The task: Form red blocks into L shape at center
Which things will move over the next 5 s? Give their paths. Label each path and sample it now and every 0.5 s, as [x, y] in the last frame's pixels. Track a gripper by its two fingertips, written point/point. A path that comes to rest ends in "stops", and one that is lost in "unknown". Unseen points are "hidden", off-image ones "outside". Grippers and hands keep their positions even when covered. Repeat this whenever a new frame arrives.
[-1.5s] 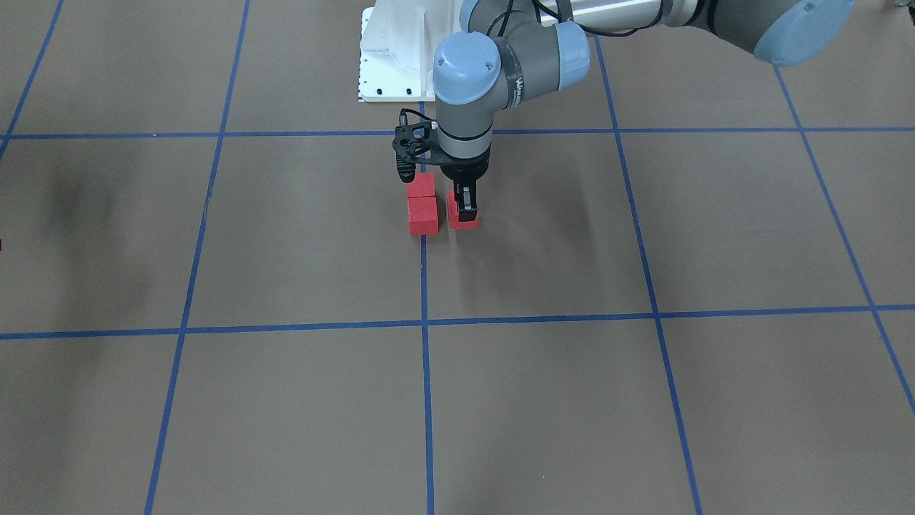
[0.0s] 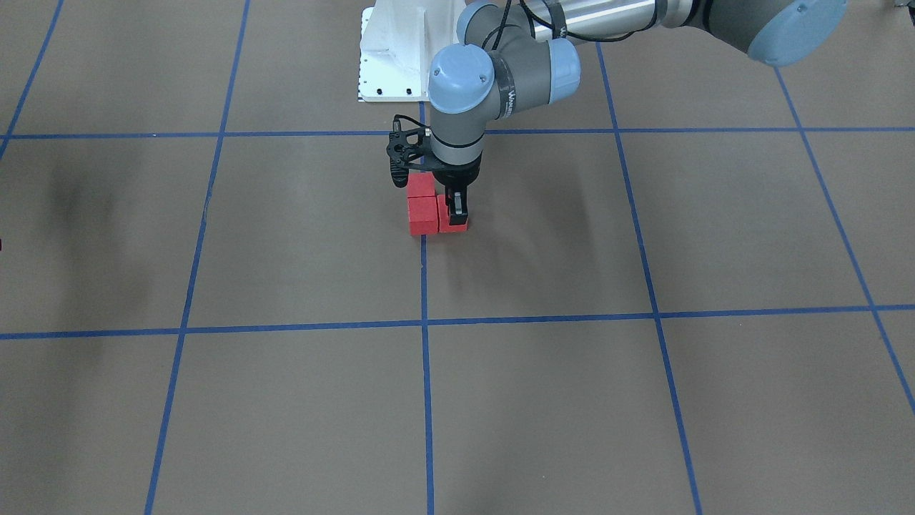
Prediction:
robot's left gripper: [455, 224]/[453, 200] [455, 223]/[453, 199] [454, 223]/[452, 199] [454, 223]/[452, 199] [455, 223]/[453, 199] [454, 223]/[452, 199] [455, 223]/[453, 199] [455, 224]/[453, 199] [452, 224]/[451, 197] [435, 227]/[438, 187] [435, 230]/[438, 188]

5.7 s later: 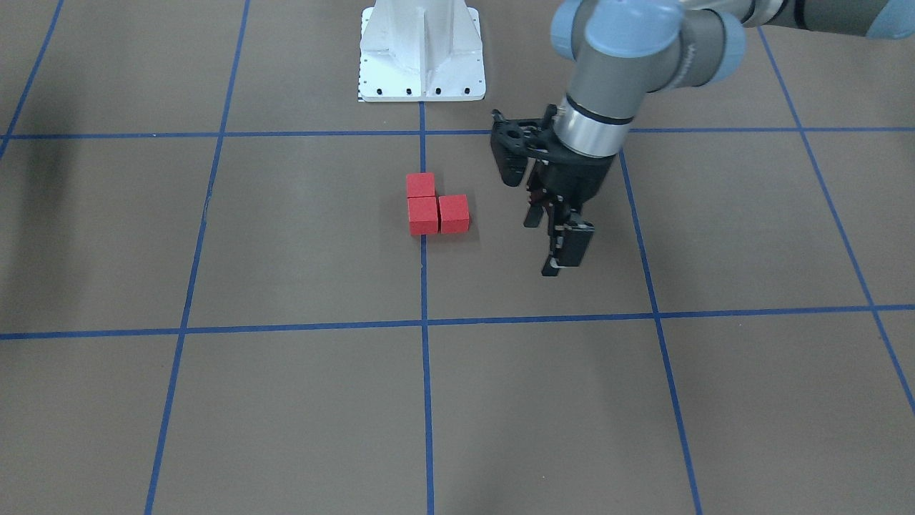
robot's left gripper: [551, 275]/[535, 231] [692, 324]/[655, 284] [770, 341]/[715, 306] [882, 351]/[806, 313] outside/[858, 289] outside outside/[914, 202] outside outside stops

